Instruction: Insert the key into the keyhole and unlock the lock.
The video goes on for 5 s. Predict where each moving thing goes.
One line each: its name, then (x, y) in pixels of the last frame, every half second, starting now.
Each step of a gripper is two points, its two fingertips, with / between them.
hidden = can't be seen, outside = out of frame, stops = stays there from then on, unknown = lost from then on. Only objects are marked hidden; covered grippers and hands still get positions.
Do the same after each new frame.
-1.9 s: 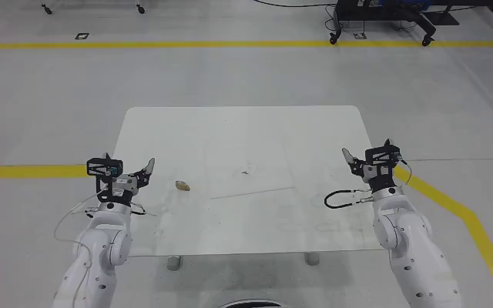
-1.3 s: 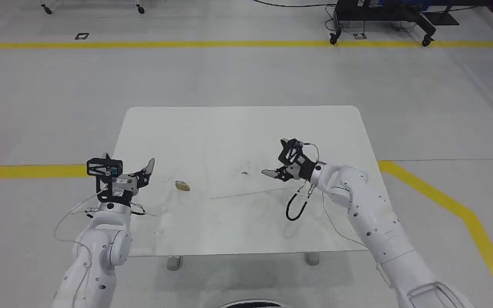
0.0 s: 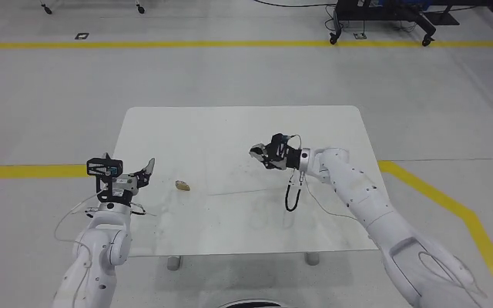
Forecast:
small silver key: (251, 155) (253, 150) (256, 146) (257, 144) (257, 144) (257, 144) (247, 144) (246, 143) (240, 146) (236, 148) (235, 148)
robot's left gripper: (107, 156)/(158, 161) (107, 156)/(158, 161) (163, 146)/(192, 146) (167, 146)/(194, 144) (167, 146)/(194, 144) (167, 146)/(194, 145) (207, 145)/(221, 148) (222, 146)/(233, 150) (232, 149)/(241, 152) (234, 148)/(237, 149) (231, 146)/(231, 146)
robot's right gripper: (249, 153)/(249, 152) (257, 149)/(257, 149) (261, 140)/(261, 140) (261, 139)/(261, 139) (261, 139)/(261, 139) (261, 139)/(261, 139) (254, 138)/(254, 138) (254, 136)/(254, 136) (244, 139)/(244, 139) (240, 141)/(240, 141) (238, 146)/(238, 146)

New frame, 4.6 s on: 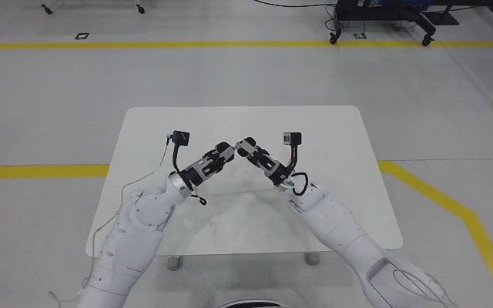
small silver key: (235, 148) (235, 148) (235, 149) (240, 144) (240, 144) (240, 144) (240, 144) (240, 144) (240, 144) (240, 145) (244, 142)
brass padlock: hidden hidden hidden (183, 186) (183, 186) (183, 186) (183, 186) (184, 184) (189, 174) (193, 168) (208, 169)
robot's left gripper: (233, 148)/(234, 148) (230, 145)/(231, 145) (231, 146)/(232, 147) (181, 125)/(197, 133) (149, 152)/(177, 184) (160, 168)/(183, 202) (168, 169)/(184, 195) (181, 183)/(184, 187) (182, 174)/(182, 174) (191, 162)/(192, 162) (213, 167)/(213, 166)
robot's right gripper: (240, 141)/(240, 141) (238, 148)/(238, 148) (237, 153)/(237, 153) (246, 146)/(246, 146) stops

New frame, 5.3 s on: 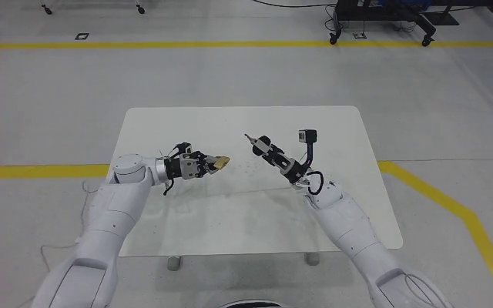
small silver key: (250, 138) (249, 144) (248, 152) (246, 167) (243, 173) (240, 177) (238, 179) (240, 177) stops
brass padlock: (220, 162) (223, 168) (226, 171) (229, 168) stops
robot's left gripper: (221, 161)/(221, 160) (223, 158)/(223, 158) (228, 170)/(228, 170) (230, 166)/(230, 166) (233, 169)/(233, 169) (235, 173)/(235, 172) (233, 170)/(233, 170) (230, 165)/(230, 164) (233, 165)/(233, 164) stops
robot's right gripper: (254, 140)/(254, 140) (251, 139)/(251, 139) (251, 158)/(251, 158) (248, 175)/(249, 174) (245, 179)/(245, 178) (245, 181)/(245, 180) (240, 181)/(240, 181) (245, 176)/(245, 175) stops

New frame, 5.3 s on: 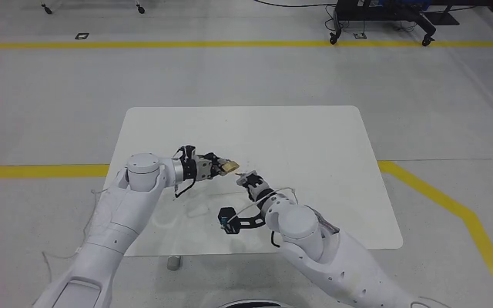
small silver key: (240, 175) (245, 170) (247, 162) (245, 161) (245, 161) (248, 161) (247, 160) (245, 160) (248, 161) (245, 163) (241, 165)
brass padlock: (228, 166) (223, 154) (229, 145) (232, 145) (235, 149) (238, 151) (238, 152) (236, 153) (238, 153) (236, 154) (234, 154)
robot's left gripper: (231, 163)/(231, 163) (225, 151)/(225, 150) (229, 137)/(229, 136) (233, 142)/(233, 141) (236, 144)/(236, 144) (238, 146)/(238, 146) stops
robot's right gripper: (243, 177)/(243, 177) (247, 173)/(247, 173) (246, 166)/(246, 166) (245, 166)/(245, 166) (248, 165)/(248, 164) (251, 164)/(250, 164) (249, 164)/(249, 164) (245, 166)/(244, 165) (247, 166)/(247, 165) (243, 168)/(243, 167) (240, 170)/(240, 170)

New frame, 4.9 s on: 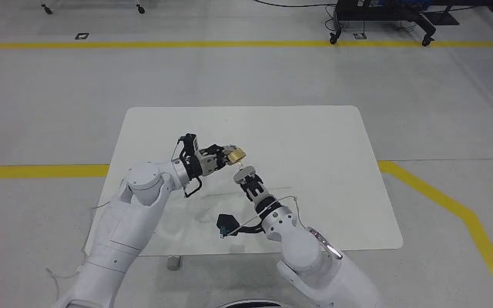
small silver key: (240, 165) (242, 165) (243, 165) (244, 164) (239, 159) (235, 154) (237, 154) (238, 154) (240, 154) (240, 164) (241, 181)
brass padlock: (234, 154) (235, 155) (237, 157) (237, 157) (232, 152) (227, 147) (229, 147) (230, 147) (232, 147) (234, 155) (237, 171)
robot's left gripper: (237, 149)/(237, 149) (238, 150)/(238, 150) (240, 152)/(240, 152) (239, 152)/(239, 152) (232, 146)/(232, 146) (224, 135)/(224, 135) (231, 139)/(231, 138) (232, 140)/(232, 139) (232, 140)/(232, 140) (228, 140)/(228, 140) (243, 170)/(245, 168)
robot's right gripper: (240, 170)/(240, 170) (241, 170)/(241, 170) (242, 170)/(242, 170) (246, 172)/(243, 163) (252, 180)/(248, 155) (245, 182)/(258, 147) (238, 165)/(243, 151) (237, 157)/(237, 156) (241, 153)/(241, 153) (245, 158)/(252, 148) (255, 172)/(289, 133)

